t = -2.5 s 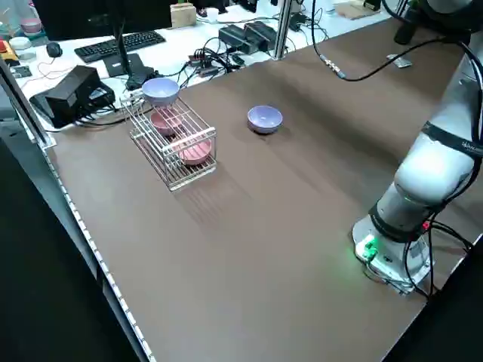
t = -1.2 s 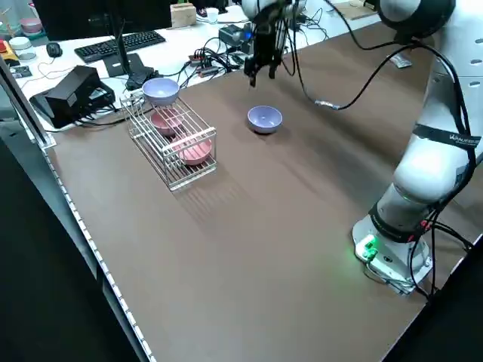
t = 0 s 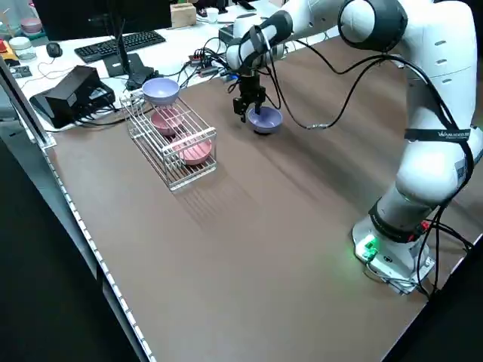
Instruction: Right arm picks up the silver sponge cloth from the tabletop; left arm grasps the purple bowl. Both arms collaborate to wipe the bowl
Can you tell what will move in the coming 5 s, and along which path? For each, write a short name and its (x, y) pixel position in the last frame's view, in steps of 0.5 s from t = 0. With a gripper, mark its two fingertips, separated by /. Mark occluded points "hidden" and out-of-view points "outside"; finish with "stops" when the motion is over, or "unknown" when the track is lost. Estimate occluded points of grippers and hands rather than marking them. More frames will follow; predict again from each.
purple bowl: (265, 119) (266, 120) (274, 112) (284, 103) (300, 97) (323, 95) (347, 93) (359, 92) stops
left gripper: (244, 123)/(258, 115) (248, 125)/(256, 120) (258, 118)/(263, 114) (270, 108)/(274, 105) (287, 101)/(290, 99) (311, 100)/(314, 98) (335, 99)/(338, 96) (347, 98)/(350, 96) stops
right gripper: outside outside outside outside (396, 59)/(407, 57) (398, 59)/(406, 57) (400, 58)/(404, 57) (401, 57)/(404, 56) (403, 55)/(406, 54) (392, 60)/(395, 58) (373, 69)/(376, 68)

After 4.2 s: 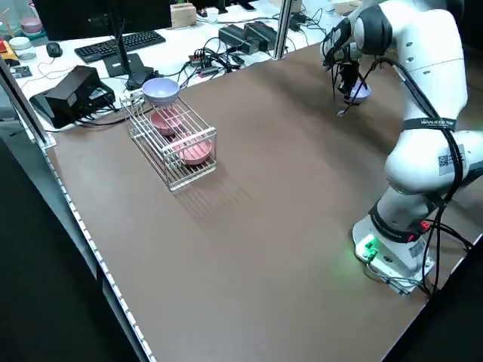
right gripper: (404, 54)/(407, 53) (384, 63)/(387, 62) (365, 73)/(368, 72) (357, 82)/(360, 81) (356, 87)/(360, 85) stops

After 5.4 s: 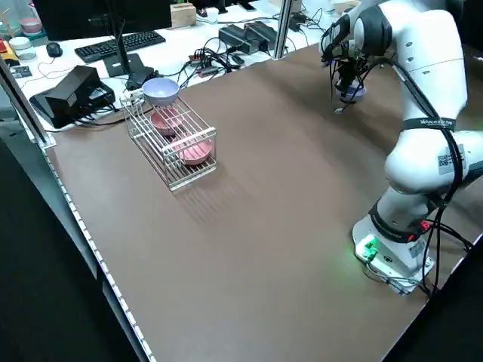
purple bowl: (352, 93) (352, 93) (344, 89) (323, 87) (285, 92) (278, 101) (270, 111) (263, 119) stops
silver sponge cloth: (357, 89) hidden hidden hidden hidden hidden hidden hidden (414, 67) stops
left gripper: (342, 98)/(345, 96) (342, 98)/(345, 96) (332, 94)/(335, 92) (309, 92)/(312, 90) (269, 97)/(272, 94) (259, 105)/(266, 101) (250, 113)/(259, 108) (241, 118)/(253, 111) (231, 70)/(249, 64) (234, 49)/(253, 44) (239, 32)/(258, 29)
right gripper: (353, 85)/(357, 84) (389, 64)/(393, 62) (407, 60)/(410, 58) (412, 64)/(417, 62) (410, 66)/(419, 63) outside outside outside outside outside outside

